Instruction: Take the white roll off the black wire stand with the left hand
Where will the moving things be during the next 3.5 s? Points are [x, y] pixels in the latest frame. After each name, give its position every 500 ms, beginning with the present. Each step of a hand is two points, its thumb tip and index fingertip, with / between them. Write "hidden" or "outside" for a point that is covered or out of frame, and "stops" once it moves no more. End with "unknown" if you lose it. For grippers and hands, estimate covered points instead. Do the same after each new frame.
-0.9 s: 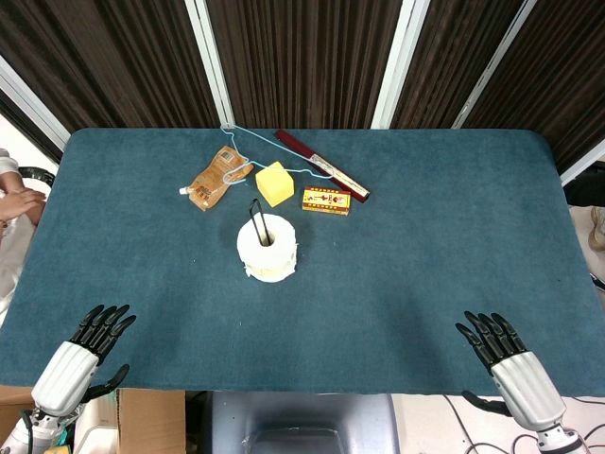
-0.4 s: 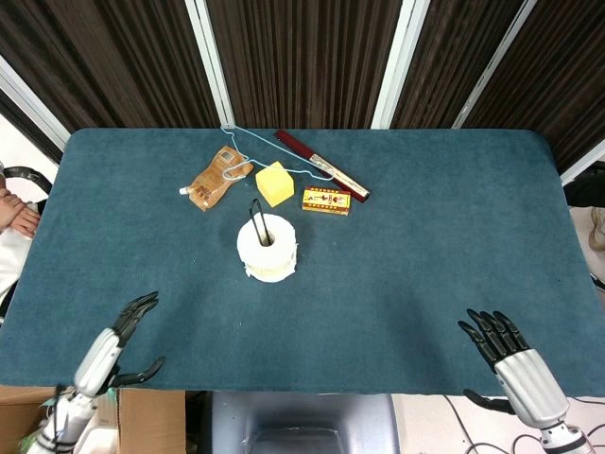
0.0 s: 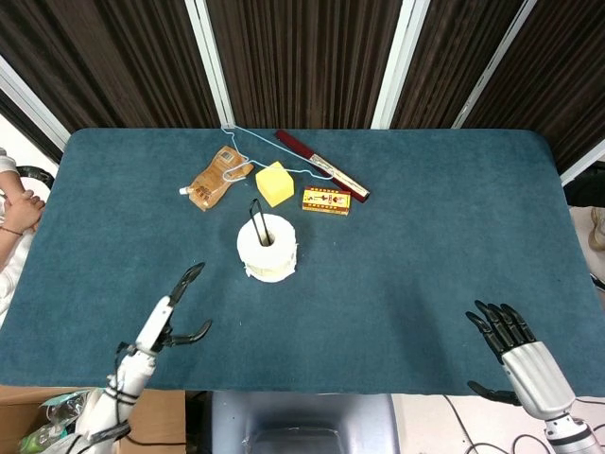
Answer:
white paper roll: [268, 248] [268, 248] [269, 248] [271, 241] [256, 214] [173, 194] [179, 262] [178, 272]
black wire stand: [268, 246] [268, 246] [270, 246] [276, 246] [287, 248] stops
left robot hand: [210, 321]/[203, 265] [252, 279]/[239, 231] [265, 266]/[251, 223] [268, 257]/[255, 215] [248, 238]/[231, 188] [166, 225]/[141, 170] [175, 283]/[162, 239] [175, 292]/[160, 242]
right robot hand: [468, 383]/[466, 313] [475, 378]/[475, 308] [479, 376]/[481, 304] [480, 375]/[484, 303] [481, 379]/[484, 307] [479, 383]/[481, 311] [470, 385]/[469, 314] [470, 386]/[467, 315]
person's right hand: [31, 192]/[41, 200] [22, 194]/[31, 202] [31, 203]/[40, 209] [40, 210]/[47, 214] stops

